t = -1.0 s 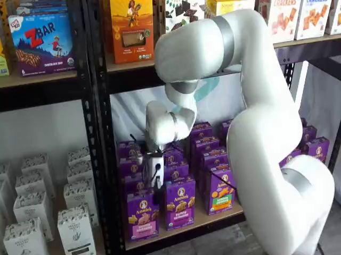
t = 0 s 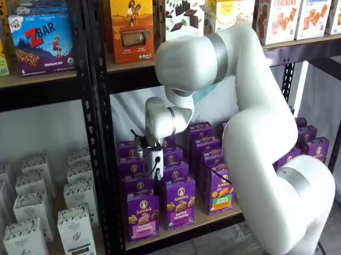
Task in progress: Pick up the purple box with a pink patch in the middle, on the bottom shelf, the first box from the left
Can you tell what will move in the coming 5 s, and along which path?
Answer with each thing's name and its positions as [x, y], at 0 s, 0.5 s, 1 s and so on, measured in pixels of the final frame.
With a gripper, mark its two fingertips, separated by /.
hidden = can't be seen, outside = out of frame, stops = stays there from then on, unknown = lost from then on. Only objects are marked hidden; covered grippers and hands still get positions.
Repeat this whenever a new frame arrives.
robot gripper: [158, 194]/[155, 184] [156, 200]/[153, 189] [155, 205]/[152, 193] [155, 208]/[151, 196] [154, 208]/[150, 197] stops

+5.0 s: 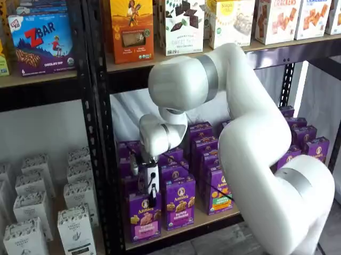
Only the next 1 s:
robot gripper: [152, 207]/[150, 200] [155, 209]/[153, 201] [161, 207]/[158, 200]

